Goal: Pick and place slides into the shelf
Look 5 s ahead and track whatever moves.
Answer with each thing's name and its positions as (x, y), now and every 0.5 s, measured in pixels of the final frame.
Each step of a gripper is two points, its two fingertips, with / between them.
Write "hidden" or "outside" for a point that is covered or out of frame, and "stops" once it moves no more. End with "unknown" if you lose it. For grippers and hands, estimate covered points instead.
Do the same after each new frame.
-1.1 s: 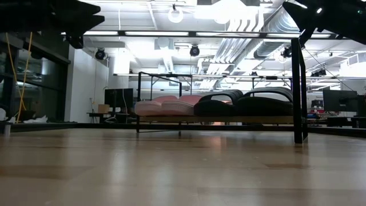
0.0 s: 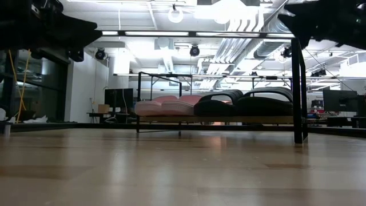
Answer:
robot's left gripper: (102, 33)/(97, 27) (102, 38)/(98, 32) (102, 43)/(97, 38) (102, 47)/(97, 42) stops
robot's right gripper: (283, 6)/(277, 15) (277, 30)/(273, 37) (284, 29)/(277, 37) (289, 29)/(280, 37) (283, 28)/(276, 36) stops

